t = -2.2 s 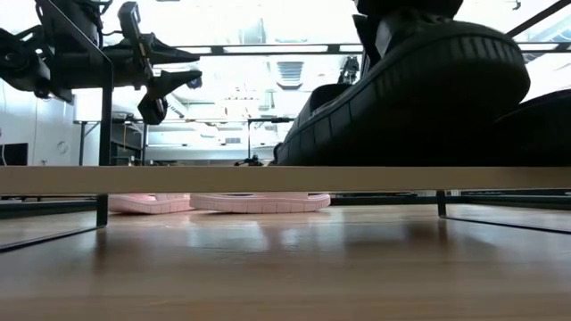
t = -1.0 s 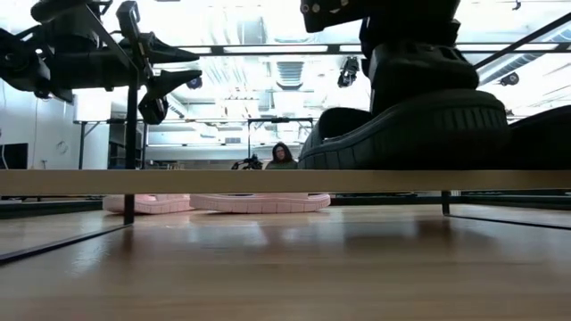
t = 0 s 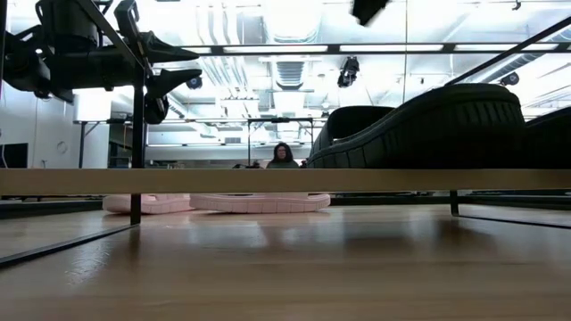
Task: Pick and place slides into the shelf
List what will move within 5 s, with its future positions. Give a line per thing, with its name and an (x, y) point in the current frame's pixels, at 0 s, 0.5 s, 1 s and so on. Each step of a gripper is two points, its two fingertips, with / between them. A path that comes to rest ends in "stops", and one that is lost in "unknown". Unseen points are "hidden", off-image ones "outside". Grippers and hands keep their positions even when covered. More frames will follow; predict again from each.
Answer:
black slide sandal: (418, 130) (418, 130) (418, 130) (418, 130) (431, 131) (438, 132) stops
wooden shelf with black metal frame: (312, 180) (312, 180) (312, 180) (312, 180) (320, 180) (327, 180) stops
robot's left gripper: (201, 69)/(198, 56) (201, 68)/(198, 55) (201, 68)/(198, 55) (201, 68)/(198, 55) (201, 68)/(198, 55) (201, 68)/(198, 55) (196, 53)/(193, 40) (186, 31)/(182, 18) (188, 29)/(184, 16) (211, 25)/(208, 13) (258, 45)/(258, 25)
robot's right gripper: (355, 22)/(362, 30) (300, 39)/(300, 39) (284, 66)/(284, 66) (286, 104)/(286, 104) (325, 136)/(325, 136) (292, 108)/(292, 108) outside outside outside outside outside

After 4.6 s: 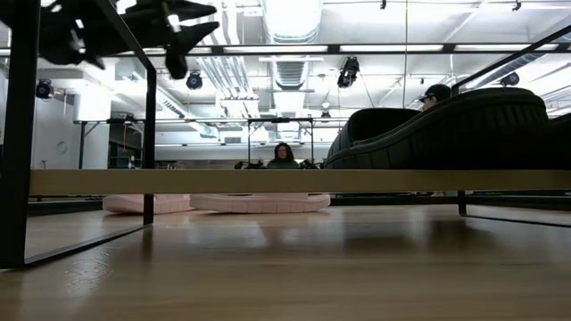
pink slide sandal: (260, 197) (260, 197) (260, 197) (260, 197) (260, 197) (260, 197) (260, 197) (265, 197) (270, 196) (273, 173) (273, 115)
robot's left gripper: (219, 25)/(217, 14) (262, 51)/(263, 29) (273, 95)/(278, 74) (247, 120)/(258, 106) (259, 143)/(271, 130) (258, 167)/(272, 155) (266, 178)/(279, 166) (282, 184)/(294, 171) (284, 183)/(294, 172) (293, 172)/(294, 172) (304, 116)/(304, 116)

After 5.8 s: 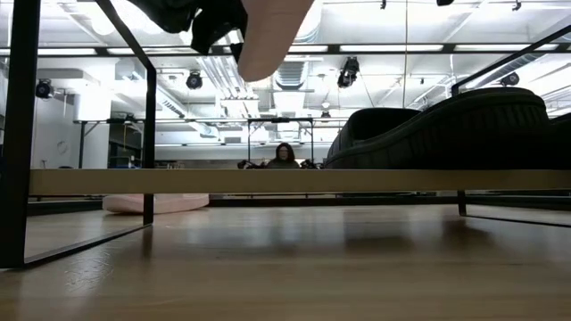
pink slide sandal: (272, 21) (268, 11) (265, 4) hidden (250, 9) (263, 44) (259, 54) (262, 55) (276, 58) (280, 75) (286, 100)
robot's left gripper: outside outside outside outside outside (255, 19)/(255, 19) (252, 23)/(252, 23) outside outside (266, 9)/(266, 9) (274, 37)/(274, 37)

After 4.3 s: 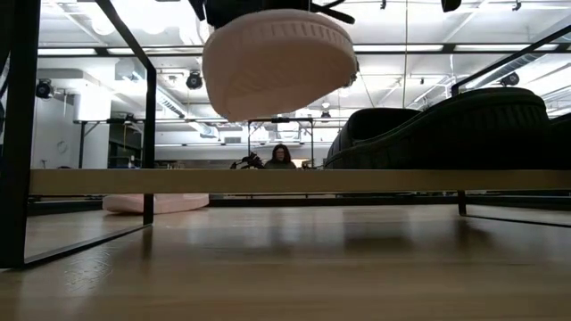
black slide sandal: (438, 132) (438, 132) (438, 132) (439, 132) (443, 131) (446, 130) (445, 132) (445, 133) (448, 133) stops
pink slide sandal: (278, 65) (284, 90) (289, 115) (298, 118) (315, 110) (330, 98) (312, 102) (305, 107) (317, 117) (328, 127) (328, 127)
robot's left gripper: (262, 2)/(262, 2) (265, 19)/(265, 19) (278, 46)/(278, 46) (291, 39)/(291, 39) (292, 48)/(292, 48) (313, 40)/(313, 40) (306, 27)/(306, 27) (295, 41)/(295, 41) (303, 66)/(303, 66) (317, 79)/(316, 53) (320, 100)/(318, 40)

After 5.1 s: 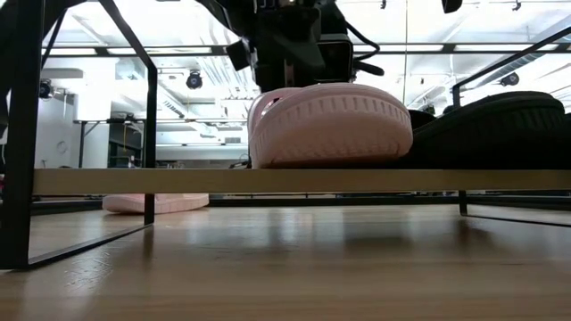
pink slide sandal: (156, 198) (156, 198) (156, 198) (156, 198) (156, 198) (156, 198) (156, 198) (156, 198) (151, 196) (147, 188) (178, 155)
robot's left gripper: (320, 100)/(319, 41) (313, 84)/(315, 37) (271, 62)/(271, 26) (198, 78)/(196, 60) (180, 118)/(180, 110) (157, 163)/(158, 157) (159, 177)/(156, 173) (167, 186)/(159, 181) (156, 191)/(151, 186) (146, 184)/(146, 184) (175, 148)/(175, 148)
robot's right gripper: outside outside outside outside outside outside outside/(382, 1) stops

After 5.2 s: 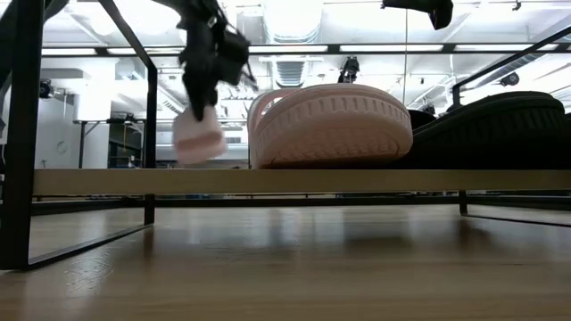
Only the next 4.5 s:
black slide sandal: (451, 134) (451, 134) (451, 134) (451, 134) (451, 134) (451, 134) (451, 134) (451, 134) (456, 134) (467, 134)
pink slide sandal: (328, 127) (328, 127) (328, 127) (328, 127) (328, 127) (328, 127) (329, 127) (328, 127) (332, 127) (342, 127)
pink slide sandal: (199, 136) (241, 78) (243, 55) (223, 46) (195, 54) (173, 68) (163, 81) (152, 77) (150, 75) (165, 103)
robot's left gripper: (199, 123)/(199, 123) (237, 63)/(237, 63) (248, 24)/(248, 24) (220, 16)/(220, 16) (200, 0)/(200, 0) (187, 11)/(187, 11) (197, 18)/(197, 18) (185, 10)/(185, 10) (186, 21)/(186, 21) (205, 40)/(205, 40)
robot's right gripper: outside/(382, 0) outside/(382, 0) outside/(382, 0) outside/(382, 1) outside/(382, 1) outside/(383, 2) outside/(385, 1) outside stops

